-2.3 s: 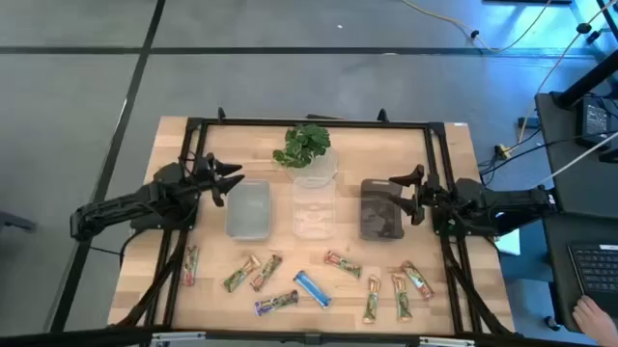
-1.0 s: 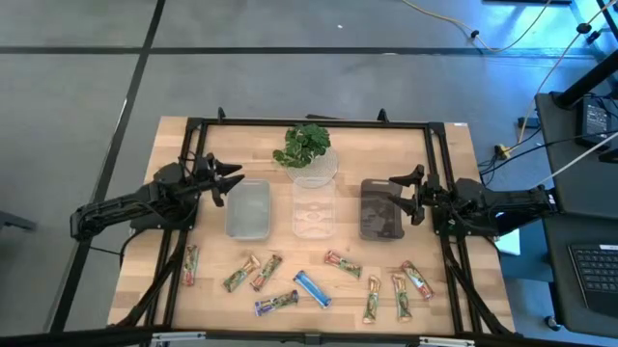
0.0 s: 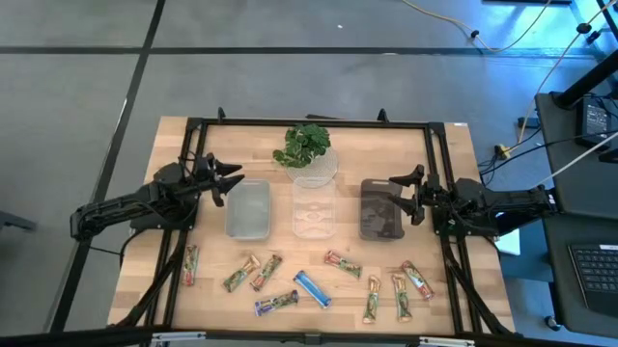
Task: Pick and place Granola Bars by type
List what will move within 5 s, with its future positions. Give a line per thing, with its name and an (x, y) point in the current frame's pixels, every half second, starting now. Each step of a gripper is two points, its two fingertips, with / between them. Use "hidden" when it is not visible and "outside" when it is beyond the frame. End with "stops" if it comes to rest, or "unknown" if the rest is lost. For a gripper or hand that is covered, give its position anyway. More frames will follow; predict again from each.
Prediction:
robot's right gripper: (387, 196)/(389, 179) (387, 196)/(389, 179) (388, 196)/(389, 179) (393, 190)/(392, 175) (391, 192)/(394, 179) (408, 235)/(417, 225) (409, 268)/(419, 258) (415, 275)/(429, 262) (415, 281)/(429, 266) (409, 284)/(420, 273) (412, 282)/(418, 276)

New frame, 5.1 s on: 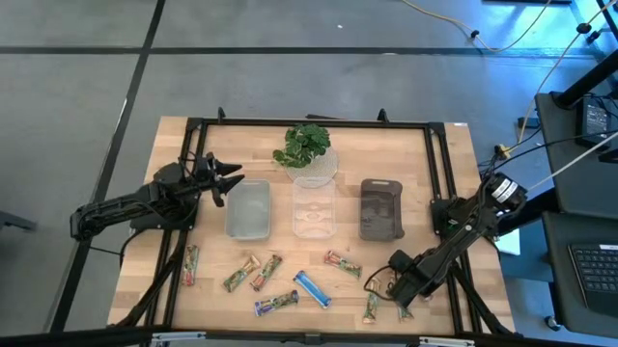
red granola bar: (417, 280) hidden (409, 266) (379, 206) (378, 208) (377, 211) (377, 214) (377, 215) (373, 216) stops
robot's right gripper: (413, 282)/(418, 277) (412, 284)/(417, 278) (397, 274)/(402, 270) (374, 208)/(379, 204) (372, 201)/(378, 198) (371, 208)/(378, 205) (372, 213)/(378, 210) (372, 214)/(378, 211) (370, 215)/(380, 210) (374, 209)/(385, 200) (369, 214)/(375, 202)

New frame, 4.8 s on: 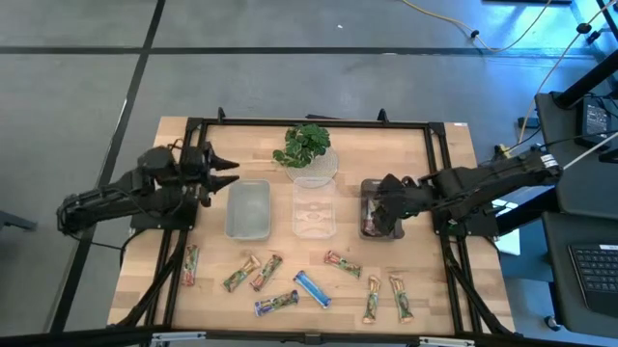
robot's left gripper: (241, 167)/(240, 178) (251, 195)/(253, 206) (246, 246)/(253, 255) (232, 271)/(242, 278) (232, 272)/(242, 279) (233, 275)/(242, 281) (234, 279)/(245, 283) (236, 279)/(244, 283) (238, 281)/(241, 282) (243, 261)/(247, 263) (252, 215)/(256, 216)
robot's right gripper: (371, 215)/(380, 204) (384, 210)/(389, 198) (392, 213)/(397, 201) stops

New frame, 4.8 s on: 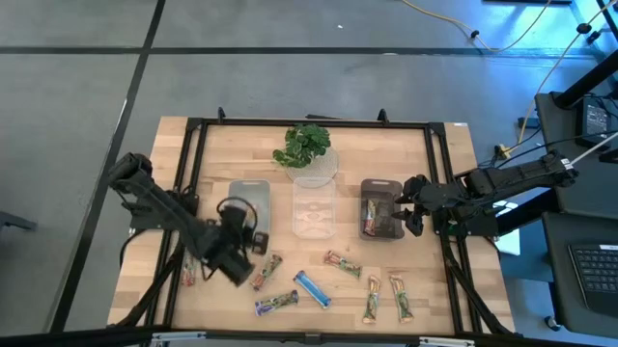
robot's left gripper: (249, 227)/(252, 228) (251, 207)/(255, 208) (244, 210)/(248, 210) (246, 212)/(250, 212) (248, 208)/(251, 209) (246, 208)/(254, 209) (263, 198)/(272, 202) (265, 203)/(272, 208) (264, 208)/(270, 215) (258, 225)/(262, 234) (256, 228)/(261, 238)
robot's right gripper: (391, 215)/(395, 203) (391, 215)/(395, 204) (391, 215)/(395, 204) (391, 215)/(395, 204) (391, 215)/(395, 204) (391, 215)/(395, 204) (389, 214)/(394, 203) (372, 219)/(379, 207) (353, 260)/(359, 245) (344, 279)/(350, 264) (326, 291)/(330, 276)

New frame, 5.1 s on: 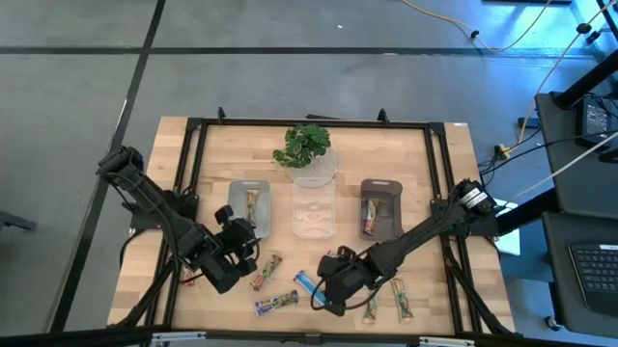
blue granola bar: (312, 289) (312, 289) (312, 289) (313, 287) (313, 285) (314, 282) (316, 251) (317, 219) (316, 212) hidden hidden
robot's right gripper: (322, 292)/(327, 277) (313, 292)/(317, 269) (307, 296)/(312, 273) (309, 300)/(313, 279) (314, 292)/(317, 278) (315, 288)/(317, 280) (320, 279)/(322, 271) (313, 222)/(318, 217) (312, 212)/(318, 208) stops

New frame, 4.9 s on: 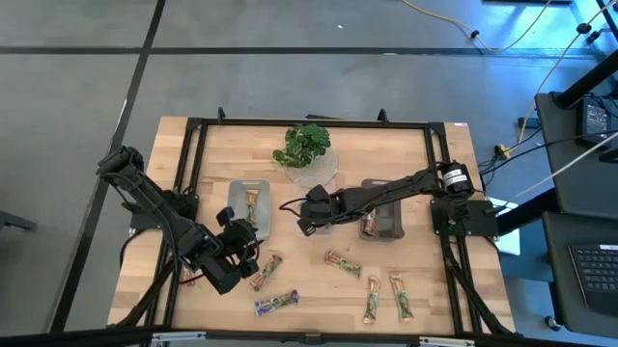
robot's right gripper: (312, 214)/(319, 208) (318, 235)/(324, 226) (341, 264)/(346, 253) (335, 264)/(345, 246) (340, 272)/(347, 256) (342, 271)/(346, 262) (343, 268)/(346, 262) (355, 250)/(358, 245) (379, 205)/(385, 202) (375, 213)/(380, 211) (375, 213)/(380, 211)

